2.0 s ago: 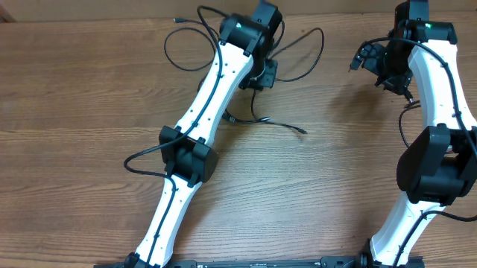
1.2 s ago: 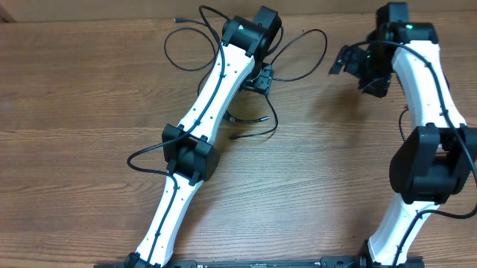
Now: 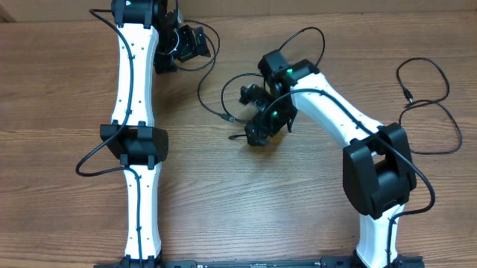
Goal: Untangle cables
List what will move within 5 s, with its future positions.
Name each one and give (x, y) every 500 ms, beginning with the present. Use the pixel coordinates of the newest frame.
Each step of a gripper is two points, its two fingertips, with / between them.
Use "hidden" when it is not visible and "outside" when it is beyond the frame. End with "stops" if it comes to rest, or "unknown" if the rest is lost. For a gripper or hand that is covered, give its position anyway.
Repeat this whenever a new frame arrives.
long black cable: (270, 87) (270, 87) (271, 85) (270, 84) (273, 87) (278, 90) (279, 90) (284, 92) (309, 101) stops
robot's right gripper: (251, 144)/(270, 122) (252, 137)/(264, 118) (250, 128)/(262, 109) (250, 128)/(262, 109) (261, 137)/(265, 130) (264, 140)/(267, 137) (257, 140)/(266, 129) (258, 136)/(261, 133) (264, 123)/(264, 123) (298, 47)/(298, 47) (303, 57)/(303, 57)

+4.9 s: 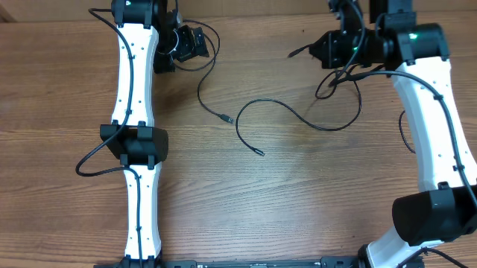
long black cable: (311, 102) (300, 109) (297, 111) (297, 111) (297, 111) (297, 111) (306, 118) (323, 130) (328, 131) (328, 126) (325, 120)
robot's right gripper: (309, 53)/(309, 53) (276, 70)/(277, 70) (275, 80)/(290, 82) (269, 82)/(291, 101) (268, 74)/(283, 104) (283, 96)/(290, 118) (289, 117)/(291, 122) (315, 124)/(319, 129) (318, 130)/(319, 131) (313, 122)/(313, 122) (307, 120)/(307, 120)

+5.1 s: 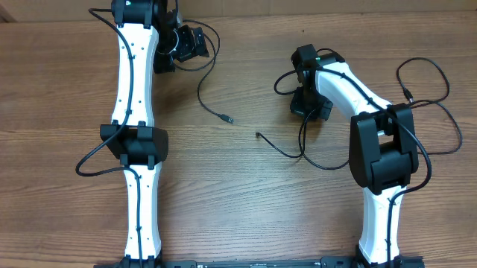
long black cable: (325, 119) (331, 113) (337, 109) (339, 111) (339, 112) (339, 112) (339, 111) (339, 110) (339, 110) (339, 110) (337, 106)
robot's right gripper: (307, 120)/(307, 120) (311, 77)/(311, 77) (351, 68)/(351, 68) (343, 111)/(347, 112) (320, 125)/(346, 132) (305, 138)/(316, 138) (307, 140)/(307, 140) (306, 128)/(306, 128) (301, 131)/(308, 131) (303, 134)/(305, 134) (296, 115)/(296, 115)

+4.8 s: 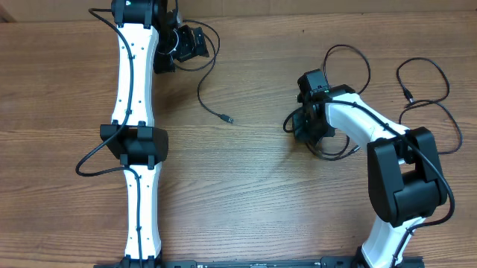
long black cable: (339, 111) (337, 107) (336, 109) (335, 111) (336, 112) (345, 110) (364, 105) (382, 104) (384, 104) (382, 106) (381, 106)
robot's right gripper: (304, 137)/(304, 137) (304, 76)/(304, 76) (328, 86)/(329, 86) (324, 83)/(340, 87) (324, 104)/(334, 108) (338, 110)/(338, 110) (371, 86)/(371, 86) (422, 88)/(422, 88) (424, 87)/(451, 103) (391, 83)/(416, 104) (353, 85)/(380, 104)

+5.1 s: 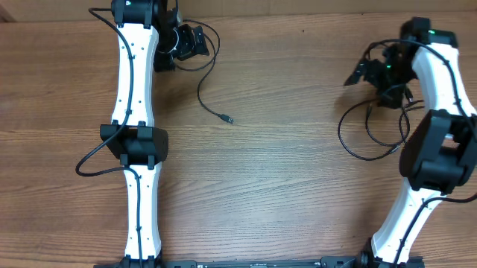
black cable with silver USB plug: (199, 59) (199, 59) (199, 59) (199, 59) (205, 70) (211, 83) (222, 89) (221, 85) (217, 85) stops
robot's left gripper: (177, 66)/(208, 52) (193, 64)/(198, 62) (198, 71)/(208, 69) (197, 84)/(206, 82) (209, 97)/(209, 97) (222, 127)/(222, 127) (239, 132)/(240, 132) (221, 107)/(235, 107) (213, 69)/(213, 69) (189, 73)/(200, 69) (185, 85)/(195, 81)
robot's right gripper: (345, 85)/(372, 102) (331, 85)/(359, 100) (331, 81)/(359, 96) (331, 80)/(359, 95) (331, 78)/(359, 93) (331, 79)/(359, 94) (331, 80)/(359, 95) (331, 80)/(359, 95) (331, 80)/(359, 95) (331, 75)/(359, 90) (331, 75)/(359, 89)

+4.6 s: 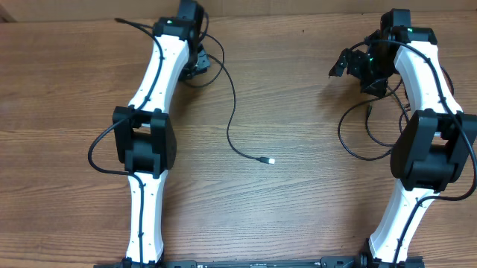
black cable with silver USB plug: (217, 85) (217, 85) (222, 95) (236, 104) (245, 112) stops
robot's left gripper: (185, 76)/(195, 72) (189, 88)/(195, 85) (198, 100)/(198, 100) (220, 114)/(221, 114) (233, 123)/(233, 123) (238, 122)/(238, 122) (203, 97)/(211, 94) (178, 99)/(207, 84) stops
robot's right gripper: (331, 75)/(359, 89) (331, 75)/(359, 89) (331, 75)/(359, 89) (331, 75)/(359, 89) (331, 75)/(359, 89) (331, 75)/(359, 89) (321, 64)/(343, 81) (281, 77)/(299, 85) (255, 84)/(280, 88) (252, 81)/(276, 79) (253, 90)/(275, 88)

